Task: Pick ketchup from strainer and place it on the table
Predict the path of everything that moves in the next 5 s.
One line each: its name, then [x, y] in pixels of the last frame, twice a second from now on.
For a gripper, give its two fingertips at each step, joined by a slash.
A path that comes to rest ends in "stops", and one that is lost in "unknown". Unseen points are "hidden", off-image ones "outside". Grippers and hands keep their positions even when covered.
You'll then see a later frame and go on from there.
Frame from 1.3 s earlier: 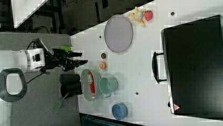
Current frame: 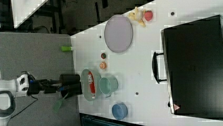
red ketchup bottle: [92, 84] [92, 84] [92, 84] [92, 84] [91, 84] [91, 84] [85, 82] [80, 77] [78, 70] [87, 67] [105, 67]
black robot gripper: [63, 81]/[70, 87] [67, 87]/[71, 89] [77, 88]/[80, 88] [84, 87]/[86, 87] [88, 86]/[90, 86] [92, 86]/[93, 86] [87, 85]/[89, 85] [82, 81]/[85, 81] [81, 74]/[84, 74] [89, 71]/[92, 71] [107, 72]/[110, 72]

